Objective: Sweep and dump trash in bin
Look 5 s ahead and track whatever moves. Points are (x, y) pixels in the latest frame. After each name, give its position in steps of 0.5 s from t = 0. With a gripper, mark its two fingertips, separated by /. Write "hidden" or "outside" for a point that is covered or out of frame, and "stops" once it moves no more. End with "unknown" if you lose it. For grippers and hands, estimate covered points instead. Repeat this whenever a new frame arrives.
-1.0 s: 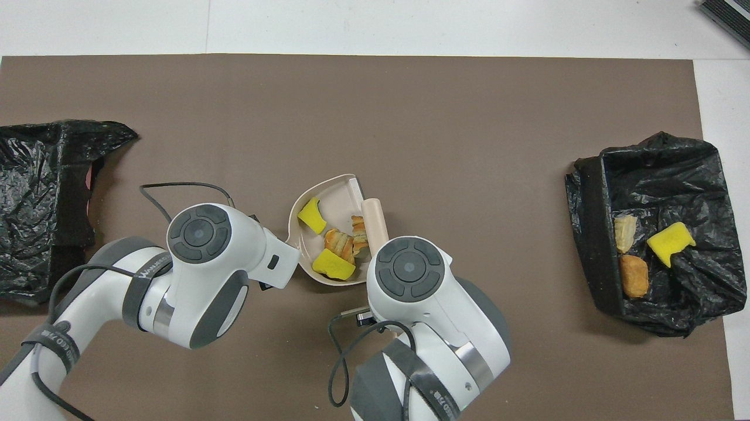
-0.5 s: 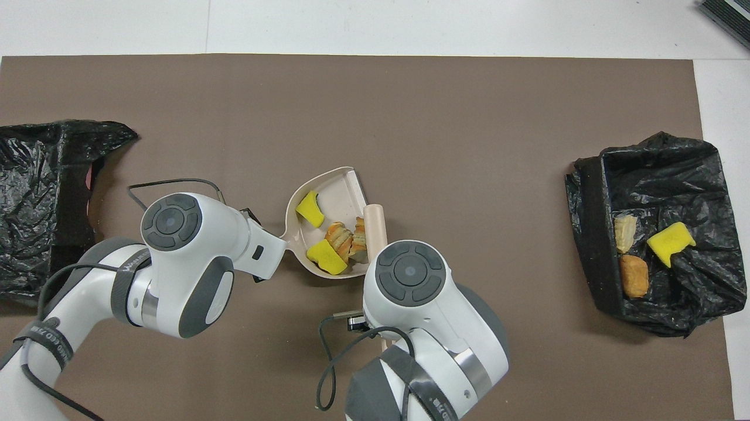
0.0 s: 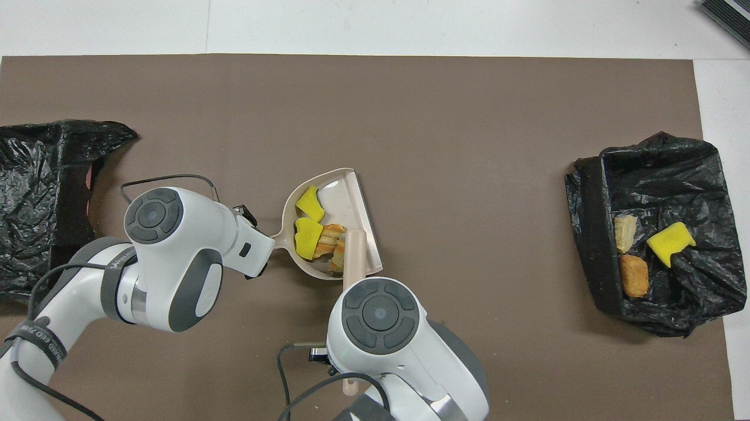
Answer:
beige dustpan: (319, 227) (305, 216) (258, 193) (158, 183) (67, 190) (12, 194) hidden hidden hidden hidden (41, 192)
beige hand brush: (354, 310) (361, 324) (364, 355) (358, 374) (362, 373) stops
small yellow sponge piece: (309, 202) (297, 192) (252, 166) (159, 151) (67, 159) hidden hidden hidden hidden hidden hidden
large yellow sponge piece: (307, 237) (293, 228) (245, 204) (143, 191) (46, 198) hidden hidden hidden hidden hidden hidden
striped bread piece: (329, 240) (316, 230) (271, 209) (171, 199) (75, 208) hidden hidden (6, 219) (6, 219) (6, 219) hidden
striped bread piece: (343, 254) (339, 244) (293, 225) (192, 218) (98, 226) (22, 228) (1, 237) (9, 245) stops
robot's left gripper: (263, 251)/(260, 237) (249, 242)/(245, 228) (195, 217)/(193, 202) (84, 200)/(84, 183) outside outside outside outside outside outside outside
robot's right gripper: (360, 360)/(345, 359) (368, 380)/(352, 380) (377, 414)/(362, 415) outside outside outside (380, 414)/(346, 414) (426, 311)/(379, 299) (520, 252)/(463, 239) (603, 238)/(535, 224) (640, 230)/(570, 212)

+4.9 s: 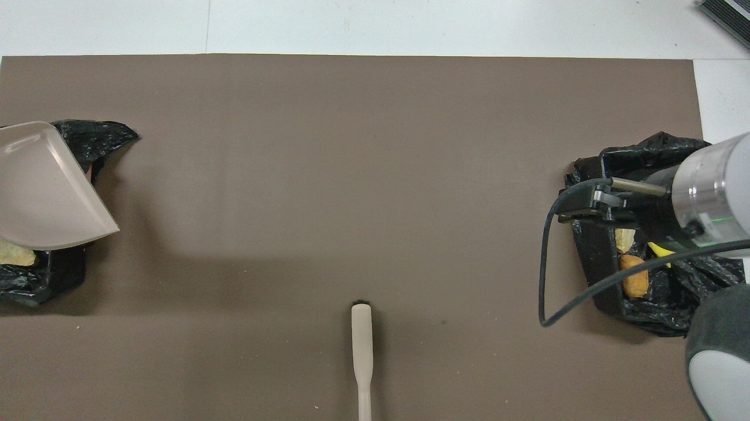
beige dustpan: (33, 194) (108, 178) (211, 175) (315, 176) (357, 189) (363, 199) stops
robot's left gripper: outside (39, 226)/(21, 215) (167, 232)/(148, 225) (296, 238)/(279, 233) (365, 238)/(350, 236) (363, 243)/(346, 242) (353, 222)/(308, 225) (280, 183)/(231, 188) (181, 166)/(126, 165) (116, 173)/(56, 169) (78, 199)/(14, 194)
robot's right gripper: (634, 233)/(564, 215) (666, 220)/(594, 206) (691, 219)/(621, 203) (693, 219)/(622, 203) (711, 218)/(641, 201) stops

